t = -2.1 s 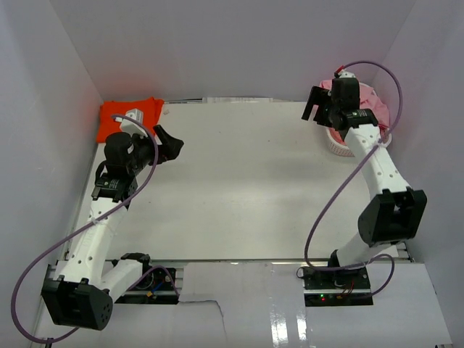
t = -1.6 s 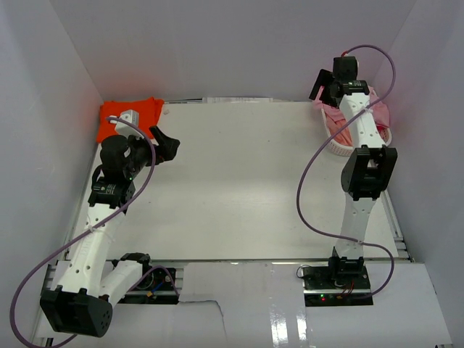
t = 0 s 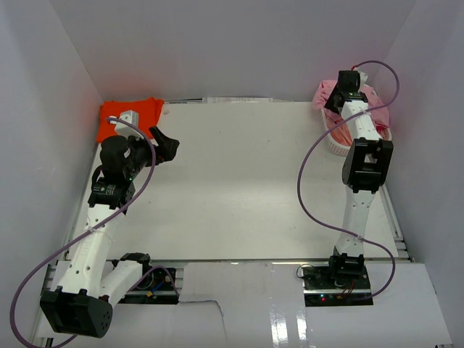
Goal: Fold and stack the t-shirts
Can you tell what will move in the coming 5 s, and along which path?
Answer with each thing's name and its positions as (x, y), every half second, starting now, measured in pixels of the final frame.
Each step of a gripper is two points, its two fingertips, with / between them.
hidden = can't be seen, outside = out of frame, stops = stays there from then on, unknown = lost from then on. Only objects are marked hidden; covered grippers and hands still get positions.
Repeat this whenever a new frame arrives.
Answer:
pink t-shirt: (350, 102) (350, 102) (333, 100) (253, 143) (227, 183) (237, 205) (239, 198) (243, 191) stops
robot's left gripper: (156, 145)/(177, 141) (155, 145)/(175, 141) (154, 146)/(175, 141) (143, 145)/(165, 138) (133, 146)/(155, 137) (146, 156)/(166, 149) (162, 171)/(180, 164) (175, 184)/(191, 176) (179, 173)/(192, 165) (179, 174)/(192, 166) (184, 170)/(193, 165)
robot's right gripper: (332, 108)/(343, 113) (336, 110)/(336, 110) (328, 81)/(328, 81) (252, 102)/(252, 102) (235, 166)/(235, 166) (231, 165)/(231, 165) (247, 157)/(247, 157) (251, 154)/(251, 154) (249, 161)/(249, 161) stops

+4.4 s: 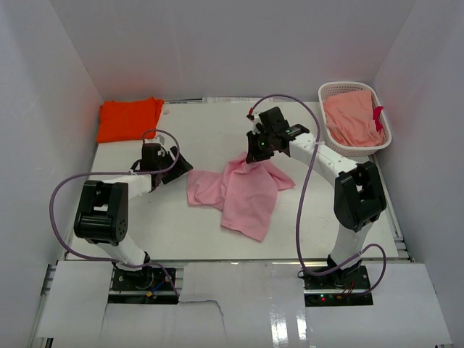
pink t-shirt: (242, 192) (242, 192) (242, 192) (242, 192) (233, 185) (218, 163) (213, 143) (201, 144) (206, 158) (208, 165) (209, 168)
robot's left gripper: (179, 174)/(192, 167) (184, 170)/(193, 165) (187, 170)/(193, 167) (192, 169)/(192, 169) (190, 145)/(190, 145) (190, 109)/(190, 109) (189, 45)/(189, 45) (187, 55)/(187, 55) (198, 102)/(198, 102) (201, 125)/(201, 125) (217, 130)/(217, 130)
robot's right gripper: (247, 161)/(247, 161) (247, 162)/(247, 162) (246, 163)/(247, 163) (246, 163)/(247, 163) (249, 172)/(251, 172) (248, 170)/(264, 165) (245, 161)/(263, 154) (238, 151)/(255, 137) (245, 143)/(249, 119) (249, 144)/(240, 128) (241, 131)/(231, 123)

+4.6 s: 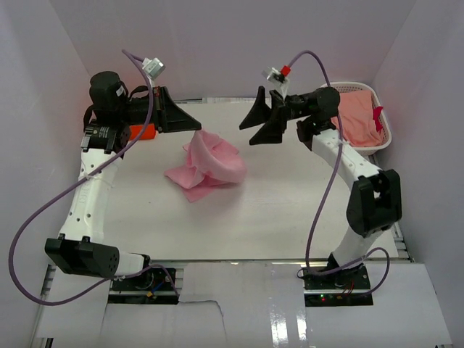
pink t-shirt: (208, 165) (210, 168) (211, 168) (211, 167) (211, 167) (211, 167) (211, 165) (219, 153) (224, 149) (232, 149) (235, 150)
robot's left gripper: (201, 125)/(201, 125) (219, 130)/(219, 130) (227, 122)/(227, 122) (227, 122)/(227, 122) (228, 122)/(228, 122) (227, 122)/(227, 122) (220, 116)/(223, 118) (199, 127)/(209, 129) (183, 149)/(199, 149) (199, 138)/(212, 147) (201, 147)/(210, 159)
robot's right gripper: (248, 141)/(239, 127) (240, 129)/(230, 121) (233, 132)/(223, 125) (230, 130)/(224, 126) (226, 131)/(223, 129) (224, 130)/(224, 130) (221, 119)/(221, 119) (241, 81)/(241, 81) (251, 77)/(251, 77) (267, 73)/(267, 73) (270, 80)/(270, 80)

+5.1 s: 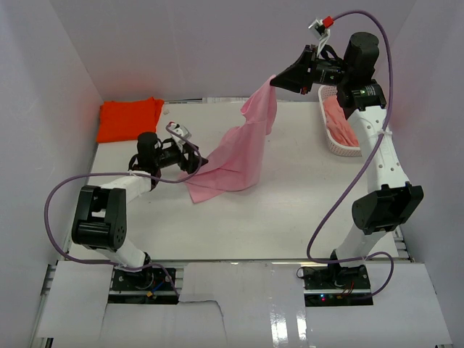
pink t-shirt: (236, 151) (236, 150) (238, 148) (246, 145) (246, 145) (248, 144) (242, 136) (237, 127) (234, 142) (247, 192) (252, 233)
robot's left gripper: (199, 148)/(208, 160) (195, 158)/(202, 168) (194, 165)/(199, 172) (195, 167)/(198, 171) (197, 168)/(198, 171) (201, 166)/(201, 166) (195, 142)/(195, 142) (176, 95)/(176, 95) (158, 110)/(158, 110) (133, 154)/(133, 154) (130, 150)/(130, 150)
robot's right gripper: (270, 80)/(270, 80) (271, 78)/(271, 78) (276, 73)/(276, 73) (283, 70)/(283, 70) (283, 69)/(283, 69) (284, 69)/(284, 69) (283, 77)/(283, 77) (307, 83)/(307, 83) (318, 114)/(319, 114) (353, 181)/(353, 181) (395, 175)/(395, 175)

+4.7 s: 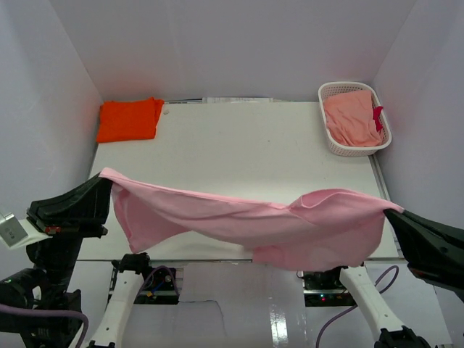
pink t-shirt: (257, 223) (248, 241) (238, 258) (238, 252) (236, 238) (232, 219) (236, 207) (236, 200) (237, 195) (237, 192) (236, 191)
robot's left gripper: (110, 165)/(110, 165) (140, 158)/(140, 158) (167, 187)/(167, 187) (185, 182)/(185, 182) (177, 153)/(177, 153) (174, 157)/(174, 157) (173, 157)/(173, 157) (168, 158)/(168, 158) (172, 148)/(172, 148) (174, 135)/(174, 135) (170, 142)/(174, 137)
robot's right gripper: (387, 198)/(387, 198) (353, 144)/(353, 144) (295, 177)/(295, 177) (286, 171)/(286, 171) (284, 149)/(284, 149) (283, 142)/(283, 142) (280, 128)/(280, 128) (277, 126)/(277, 126) (275, 120)/(275, 120) stops

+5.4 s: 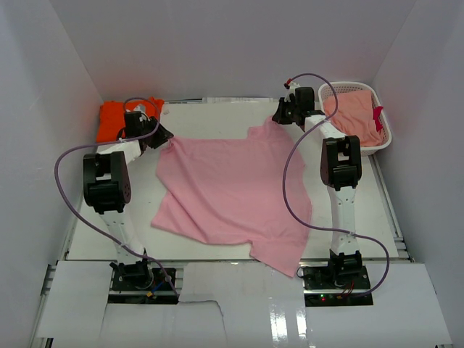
robot's left gripper: (167, 139)/(172, 134) (167, 122)/(172, 118) (180, 140)/(183, 135) (177, 148)/(181, 143) (170, 146)/(175, 141) (172, 143)/(174, 140) (174, 142)/(174, 142) (166, 143)/(176, 141) (167, 141)/(177, 140) (171, 140)/(181, 141) (168, 141)/(177, 143)

